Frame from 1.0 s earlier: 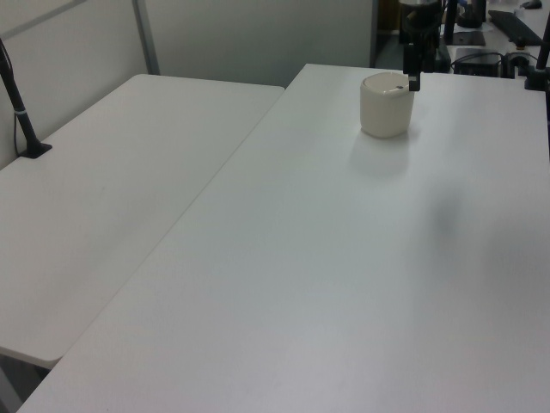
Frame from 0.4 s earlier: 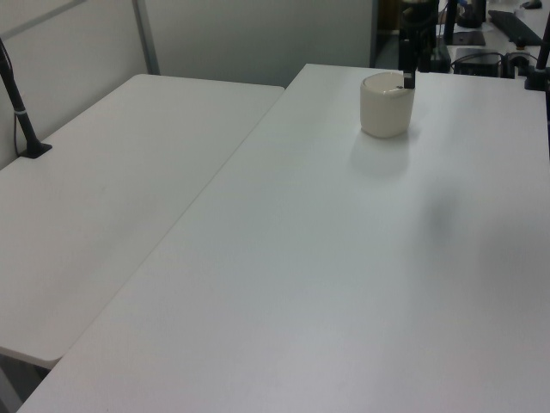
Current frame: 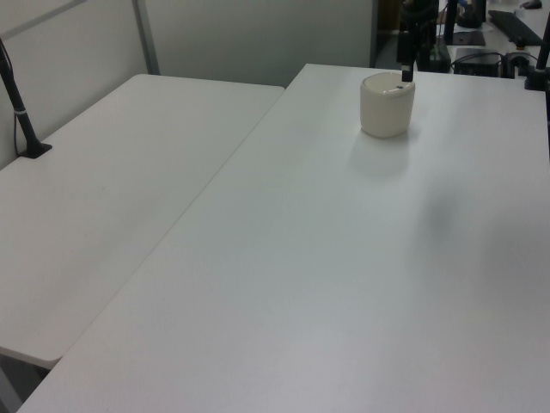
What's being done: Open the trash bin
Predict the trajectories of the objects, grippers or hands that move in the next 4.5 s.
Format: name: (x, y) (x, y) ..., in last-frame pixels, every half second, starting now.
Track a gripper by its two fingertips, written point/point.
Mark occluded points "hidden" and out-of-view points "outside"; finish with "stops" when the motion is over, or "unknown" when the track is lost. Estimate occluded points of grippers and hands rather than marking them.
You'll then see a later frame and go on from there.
cream trash bin lid: (387, 83) (387, 83) (387, 83) (387, 83) (387, 83) (387, 83) (387, 83) (387, 83) (379, 68) (372, 61)
gripper: (424, 69)/(409, 82) (422, 71)/(409, 82) (416, 70)/(414, 72) (409, 42)/(409, 42) (408, 53)/(408, 53) (402, 77)/(402, 77) (398, 83)/(398, 83) (398, 85)/(398, 85) (398, 68)/(397, 69) (404, 71)/(384, 83)

